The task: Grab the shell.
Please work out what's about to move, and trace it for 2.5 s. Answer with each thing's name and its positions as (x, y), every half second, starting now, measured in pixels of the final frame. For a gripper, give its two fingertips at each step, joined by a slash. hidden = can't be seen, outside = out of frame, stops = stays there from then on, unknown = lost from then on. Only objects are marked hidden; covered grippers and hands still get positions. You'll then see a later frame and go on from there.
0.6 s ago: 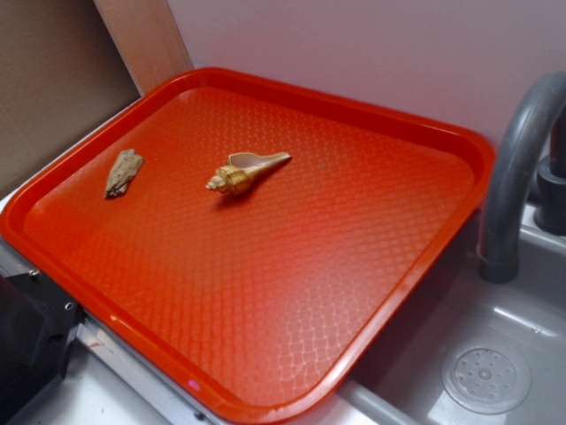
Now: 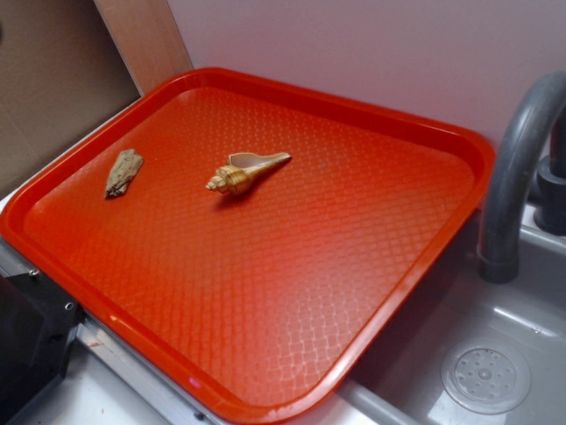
robot's right gripper: outside (94, 33)/(143, 43) (199, 79)/(247, 99) (217, 130)/(261, 158) (231, 160)/(271, 191) (239, 168)/(266, 189)

